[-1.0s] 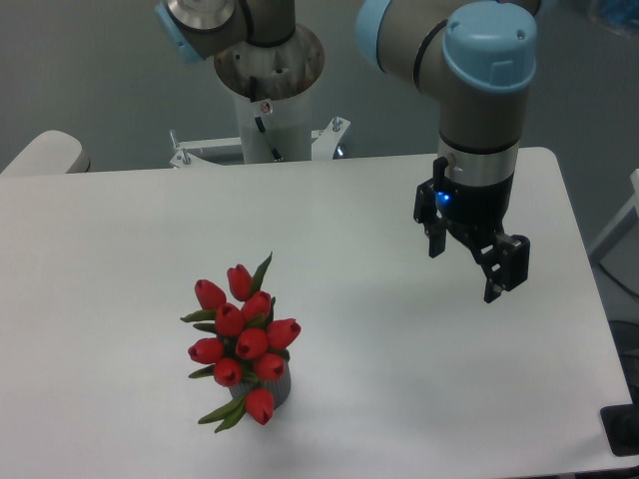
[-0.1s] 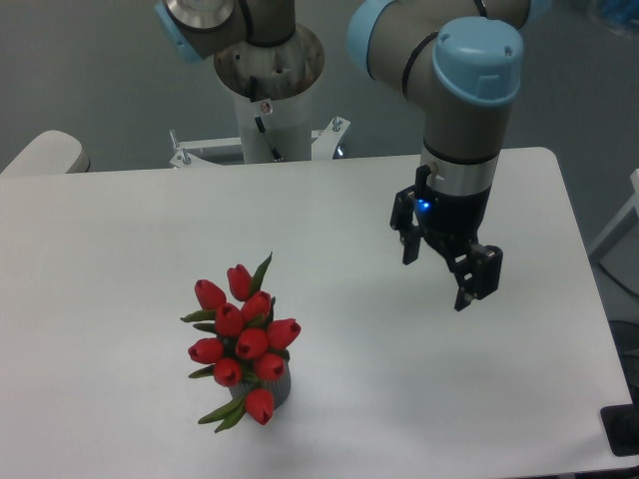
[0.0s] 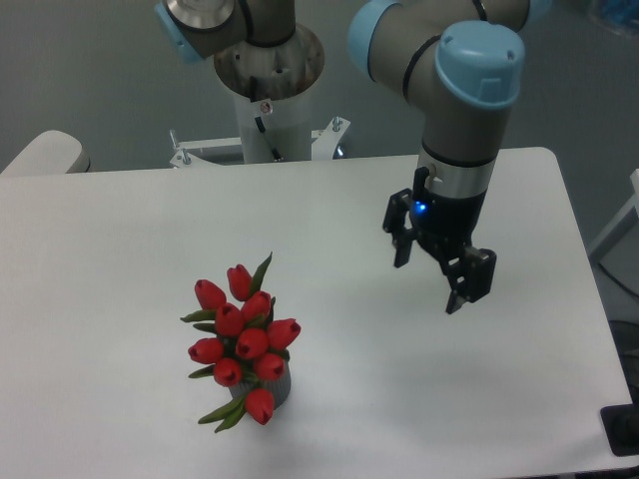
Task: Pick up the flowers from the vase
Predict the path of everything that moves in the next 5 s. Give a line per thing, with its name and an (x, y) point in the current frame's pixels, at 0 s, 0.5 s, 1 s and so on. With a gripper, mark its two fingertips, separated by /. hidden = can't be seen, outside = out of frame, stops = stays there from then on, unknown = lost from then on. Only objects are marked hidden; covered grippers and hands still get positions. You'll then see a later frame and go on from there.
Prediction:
red tulip bouquet: (244, 343) (244, 343) (244, 343) (244, 343) (244, 343) (244, 343) (244, 343) (244, 351) (244, 336) (245, 320) (269, 291)
gripper: (453, 306)/(404, 264) (394, 315)/(347, 272) (339, 306)/(292, 265) (299, 322)/(252, 278) (304, 349)/(257, 304) (286, 367)/(240, 319) (270, 374)/(228, 325) (256, 372)/(236, 349) (259, 369)/(244, 352) (248, 344)/(230, 327) (260, 327)/(239, 309)

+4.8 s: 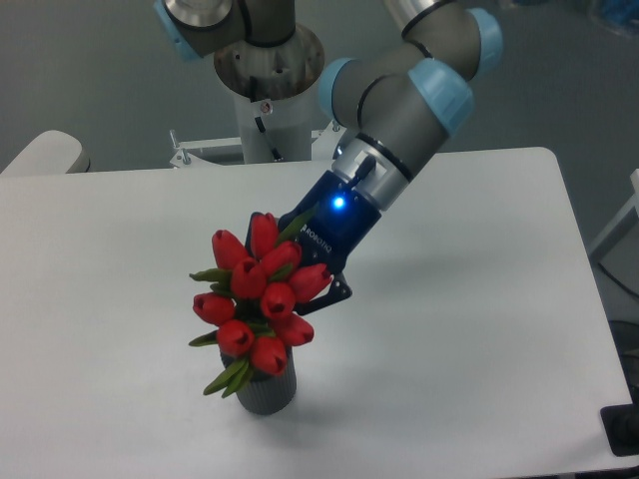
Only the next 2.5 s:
red tulip bouquet: (261, 299) (285, 275) (336, 272) (439, 305) (491, 308) (495, 310)
gripper: (257, 332)/(237, 313) (283, 301)/(256, 280) (305, 307)/(277, 287) (420, 343)/(392, 326) (480, 346)/(451, 332) (481, 349)/(453, 335)

